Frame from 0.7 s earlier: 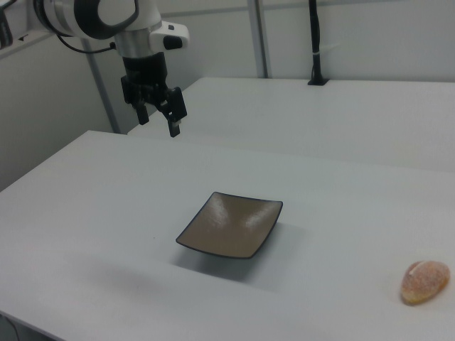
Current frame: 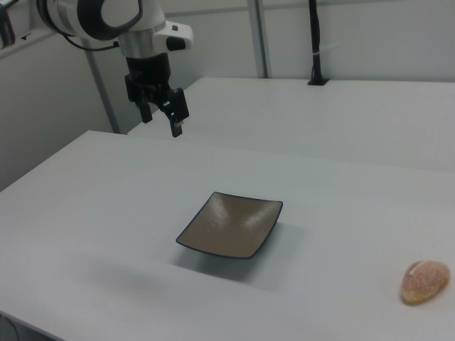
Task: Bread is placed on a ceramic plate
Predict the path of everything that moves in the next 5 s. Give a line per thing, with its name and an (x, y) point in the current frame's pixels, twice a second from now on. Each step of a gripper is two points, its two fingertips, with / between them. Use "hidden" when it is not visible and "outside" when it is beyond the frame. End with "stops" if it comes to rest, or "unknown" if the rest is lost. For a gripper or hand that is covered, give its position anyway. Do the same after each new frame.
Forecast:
bread roll: (425, 282) (425, 282) (425, 282) (425, 282) (425, 282) (425, 282) (425, 281) (425, 280) (409, 271) (357, 240) (306, 209)
gripper: (177, 135)/(149, 123) (204, 138)/(173, 131) (265, 156)/(230, 156) (337, 188)/(300, 187) (395, 236)/(356, 232) (414, 261)/(376, 253) (436, 275)/(397, 266) (439, 286)/(401, 277) (428, 281)/(418, 279) (398, 237)/(389, 234) (321, 210)/(311, 207)

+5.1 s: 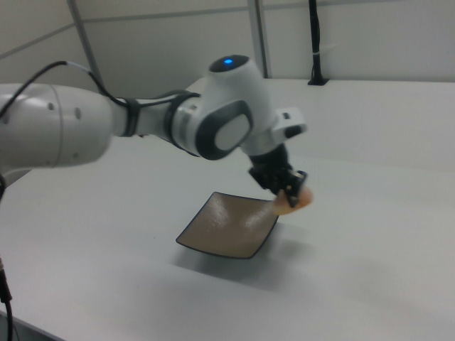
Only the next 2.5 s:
bread roll: (292, 201) (269, 212) (246, 223) (232, 229) stops
gripper: (298, 205)/(288, 203) (245, 212)/(235, 210) (242, 227)/(220, 222) (246, 214)/(217, 206) (225, 171)/(197, 162) (195, 145)/(166, 133)

